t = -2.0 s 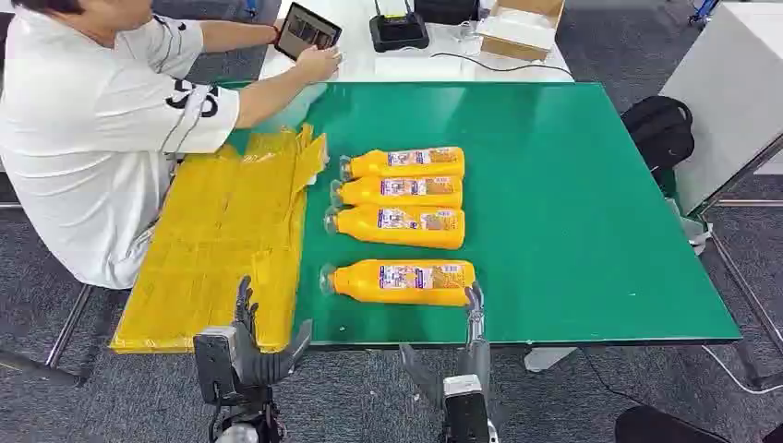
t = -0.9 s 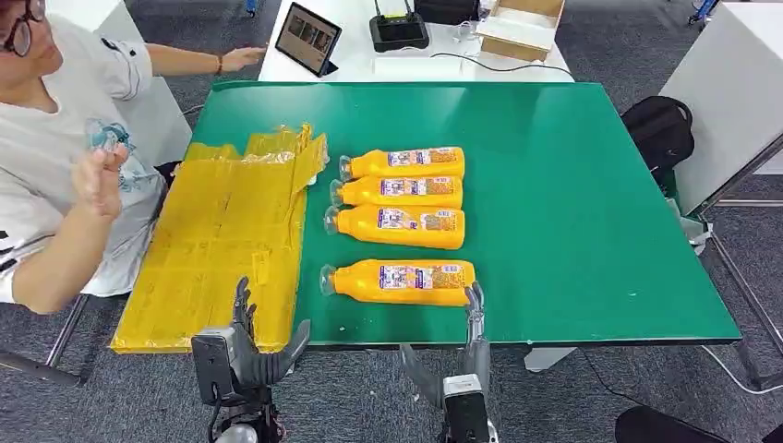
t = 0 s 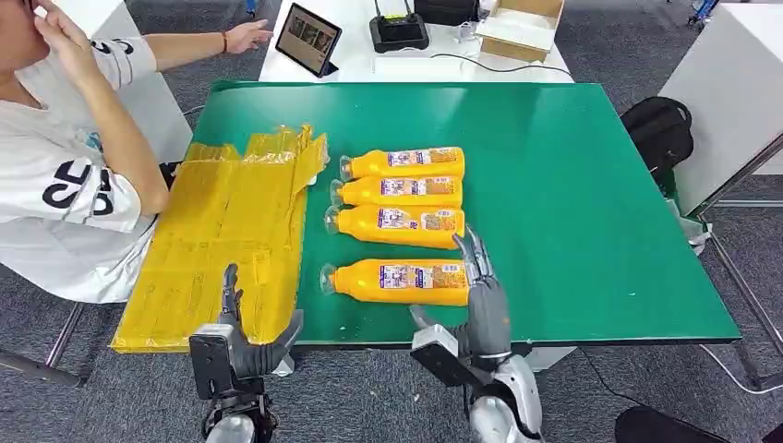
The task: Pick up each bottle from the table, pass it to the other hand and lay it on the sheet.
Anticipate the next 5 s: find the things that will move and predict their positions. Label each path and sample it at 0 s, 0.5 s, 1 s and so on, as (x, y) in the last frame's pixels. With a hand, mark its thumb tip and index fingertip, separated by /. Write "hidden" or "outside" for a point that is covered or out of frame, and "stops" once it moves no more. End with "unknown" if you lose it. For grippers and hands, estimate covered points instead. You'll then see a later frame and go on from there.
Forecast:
orange detergent bottle: (401, 281) (401, 281) (401, 281) (401, 280) (401, 272) (401, 263) (396, 248) (388, 232) (422, 208) (382, 248) (326, 290)
black tablet: (307, 39) (303, 40) (299, 41) (295, 42) (292, 45) stops
left robot hand: (300, 311)/(234, 264) (301, 307)/(237, 260) (302, 304)/(240, 256) (304, 302)/(244, 253) (310, 308)/(253, 259) (314, 310)/(259, 262) (315, 310)/(259, 262) (315, 310)/(259, 262) (330, 304)/(279, 248) (344, 305)/(302, 237) (353, 311)/(311, 248)
right robot hand: (414, 307)/(458, 235) (409, 305)/(443, 236) (405, 303)/(428, 238) (402, 300)/(417, 238) (408, 293)/(421, 236) (412, 285)/(423, 238) (410, 277)/(421, 233) (404, 273)/(419, 219) (426, 259)/(457, 202) (391, 298)/(414, 238) (346, 341)/(359, 277)
person's right hand: (35, 21)/(39, 2) (70, 62)/(77, 51) (105, 103)/(115, 99) (132, 136)/(146, 138) (133, 134)/(148, 136) (128, 138)/(144, 140) (126, 142)/(142, 143) stops
person's left hand: (266, 22)/(274, 33) (265, 26)/(273, 37) (264, 30)/(271, 40) (252, 47)/(259, 57) (197, 118)/(204, 127) outside outside outside outside outside outside

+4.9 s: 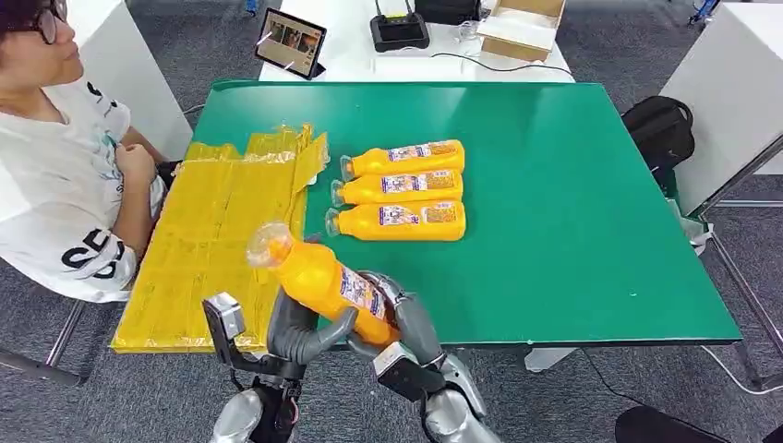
orange detergent bottle: (330, 288) (311, 299) (311, 302) (314, 303) (266, 260) (229, 217) (211, 233) (200, 257) stops
left robot hand: (355, 311)/(311, 248) (347, 311)/(310, 245) (346, 311)/(313, 255) (345, 308)/(317, 265) (303, 260)/(244, 245) (261, 225)/(208, 194) (239, 247)/(217, 207) (227, 272)/(230, 228) (241, 260)/(228, 212) (255, 248)/(227, 197) (241, 226)/(193, 192)
right robot hand: (350, 338)/(363, 274) (330, 352)/(343, 286) (327, 354)/(340, 290) (317, 361)/(337, 288) (325, 343)/(342, 260) (353, 330)/(357, 235) (353, 338)/(349, 232) (345, 349)/(337, 235) (340, 349)/(331, 242) (336, 349)/(325, 249) (328, 350)/(325, 254)
person's right hand: (124, 146)/(139, 147) (125, 148)/(141, 149) (126, 148)/(142, 149) (129, 149)/(145, 151) (130, 149)/(146, 152) (130, 149)/(146, 152) (125, 150)/(140, 152) (122, 147)/(135, 150) (124, 129)/(137, 136) (126, 110)/(138, 121) (231, 152)/(245, 152)
second person's hand: outside outside outside outside (778, 412)/(765, 414) (717, 396)/(694, 390) (676, 395)/(651, 387) (657, 398)/(634, 391) (693, 400)/(674, 393) (729, 402)/(713, 395) outside

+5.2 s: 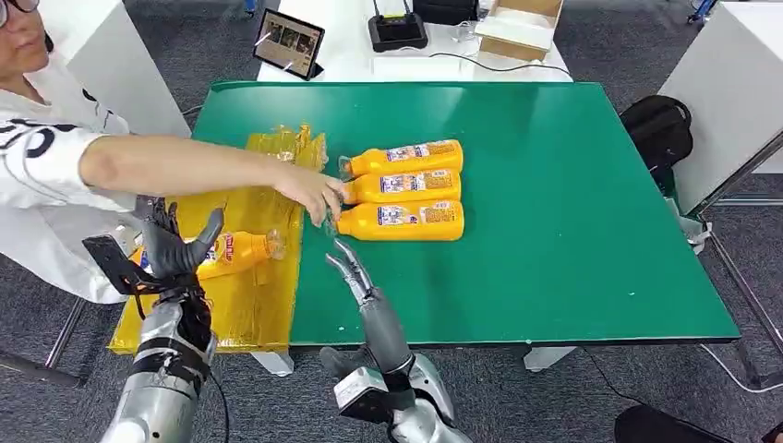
orange detergent bottle: (202, 257) (199, 257) (199, 259) (199, 259) (223, 153) (227, 147) (232, 142) stops
orange detergent bottle: (399, 221) (405, 225) (409, 286) (409, 286) (409, 286) (407, 280) (405, 273) (406, 266) (407, 260) (403, 252) (394, 217)
left robot hand: (219, 210)/(159, 196) (230, 240)/(150, 210) (230, 258)/(146, 223) (246, 278)/(164, 237) (257, 284)/(179, 241) (264, 284)/(189, 242) (270, 284)/(200, 242) (282, 282)/(215, 240) (294, 281)/(231, 240) (299, 288)/(240, 246) (304, 297)/(248, 250)
right robot hand: (323, 351)/(328, 255) (341, 338)/(394, 248) (373, 324)/(431, 247) (401, 332)/(429, 253) (416, 319)/(437, 252) (419, 309)/(431, 242) (422, 299)/(426, 232) (424, 289)/(423, 233) (425, 282)/(423, 237) (421, 280)/(425, 234) (409, 265)/(426, 216)
person's right hand: (335, 206)/(350, 192) (356, 230)/(363, 239) (347, 277)/(357, 296) (236, 251)/(266, 230) (224, 127)/(231, 144) (173, 120)/(183, 133) (123, 113)/(136, 122) (117, 124)/(133, 128) (122, 136)/(140, 138) stops

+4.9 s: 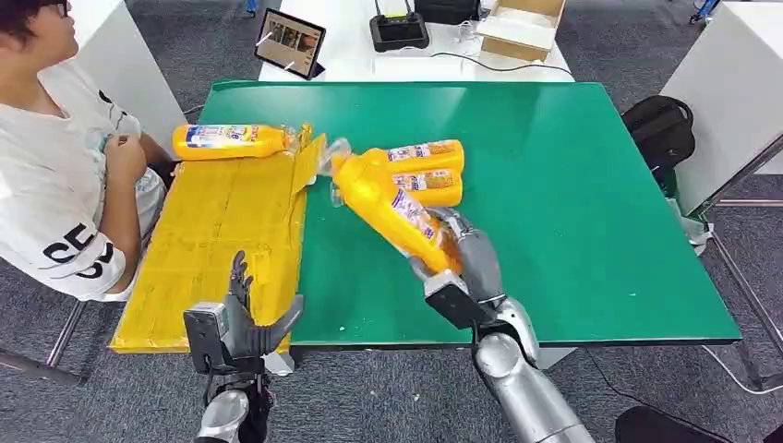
orange detergent bottle: (396, 212) (385, 239) (373, 266) (343, 275) (313, 285) (293, 289) (289, 285) (259, 258) (238, 245) (236, 252) (235, 256)
left robot hand: (300, 296)/(241, 251) (323, 299)/(278, 246) (346, 302)/(316, 241) (342, 304)/(317, 250) (339, 305)/(318, 258) (336, 304)/(317, 261) (335, 300)/(313, 257) (308, 269)/(275, 232) (276, 256)/(248, 221) (252, 266)/(243, 227) (235, 275)/(240, 229)
right robot hand: (411, 259)/(428, 210) (399, 286)/(418, 236) (387, 313)/(407, 262) (364, 323)/(379, 269) (341, 333)/(351, 277) (331, 345)/(334, 280) (339, 360)/(333, 278) (357, 350)/(356, 261) (374, 335)/(377, 244) (388, 328)/(387, 233) (397, 323)/(391, 225)
person's right hand: (119, 137)/(136, 138) (118, 136)/(135, 138) (117, 136)/(135, 137) (117, 135)/(134, 137) (116, 135)/(133, 136) (116, 135)/(133, 136) (119, 137)/(136, 138) (120, 137)/(138, 138) (118, 138)/(136, 139) (114, 140)/(132, 142) (143, 144)/(160, 146)

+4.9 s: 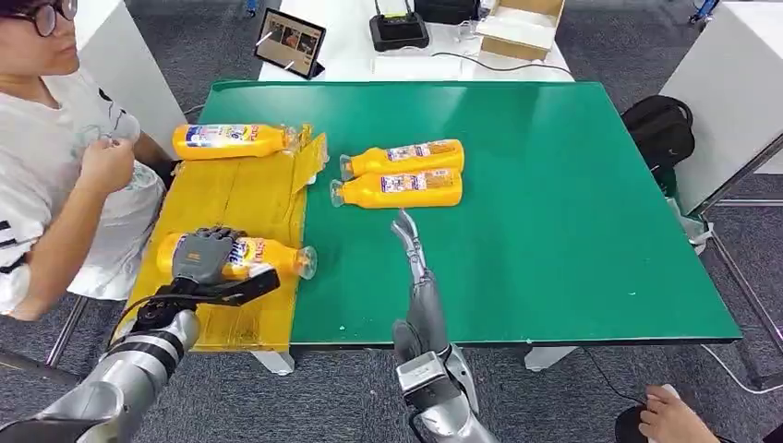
orange detergent bottle: (234, 257) (239, 255) (240, 256) (238, 256) (236, 257) (235, 257) (238, 258) (231, 224) (220, 170) stops
orange detergent bottle: (399, 188) (399, 188) (399, 188) (408, 222) (417, 256) (425, 283) (425, 283) (425, 283) (425, 283) (427, 275) (425, 264)
left robot hand: (232, 274)/(240, 233) (245, 277)/(242, 215) (246, 281)/(243, 214) (242, 268)/(215, 205) (237, 254)/(187, 197) (232, 244)/(160, 190) (225, 249)/(139, 190) (228, 258)/(139, 195) (243, 268)/(165, 204) (251, 267)/(181, 206) (258, 264)/(191, 204)
right robot hand: (399, 323)/(394, 224) (389, 322)/(380, 229) (387, 312)/(378, 229) (377, 316)/(383, 234) (368, 321)/(388, 239) (366, 321)/(397, 241) (392, 307)/(423, 230) (422, 302)/(446, 231) (449, 312)/(460, 245) (458, 318)/(462, 248) (463, 313)/(457, 248)
person's right hand: (111, 141)/(128, 144) (269, 157)/(284, 151) (367, 193)/(385, 181) (350, 198)/(368, 184) (334, 202)/(351, 187) (305, 213)/(322, 196) (230, 247)/(246, 225) (179, 238)/(188, 210) (170, 188)/(169, 157) (151, 163)/(154, 144) outside
second person's hand: (673, 395)/(648, 389) (700, 408)/(667, 394) (743, 421)/(706, 403) outside outside outside outside outside outside outside outside

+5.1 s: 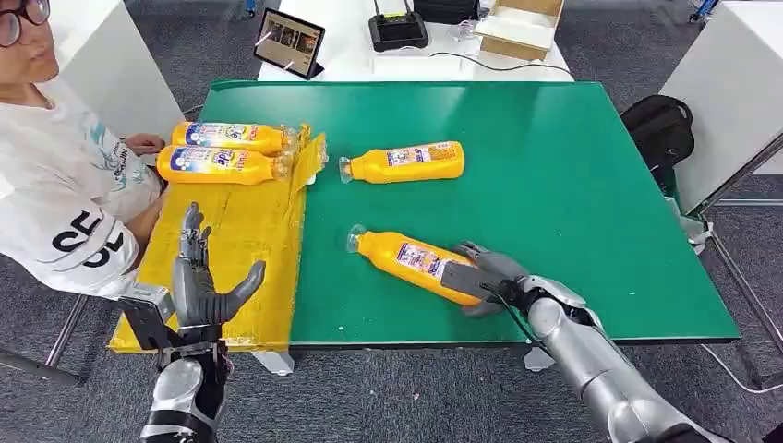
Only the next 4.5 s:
orange detergent bottle: (422, 264) (416, 255) (405, 261) (429, 202) (423, 203) (341, 263) (306, 292) (306, 295) (289, 267) (273, 240)
orange detergent bottle: (405, 163) (405, 163) (405, 163) (405, 163) (405, 163) (405, 163) (414, 230) (418, 288) stops
left robot hand: (261, 262)/(194, 203) (270, 263)/(209, 206) (278, 269)/(219, 210) (299, 281)/(248, 222) (321, 293)/(289, 226) (339, 302)/(308, 245) (332, 308)/(325, 230) (332, 306)/(330, 245) (322, 277)/(309, 231) (312, 248)/(288, 218)
right robot hand: (464, 311)/(454, 247) (447, 301)/(449, 246) (434, 310)/(438, 253) (441, 272)/(481, 215) (436, 281)/(483, 221) (374, 330)/(401, 262) (341, 355)/(363, 286) (340, 360)/(358, 289) (341, 363)/(351, 283) (341, 367)/(344, 277)
person's left hand: (135, 152)/(125, 142) (126, 204)/(133, 219) (132, 210)/(143, 228) (131, 210)/(140, 232) (118, 128)/(128, 141) (344, 147)/(384, 133) (361, 237)/(414, 223) (366, 288)/(410, 286) (243, 210)/(276, 207) (121, 132)/(142, 127)

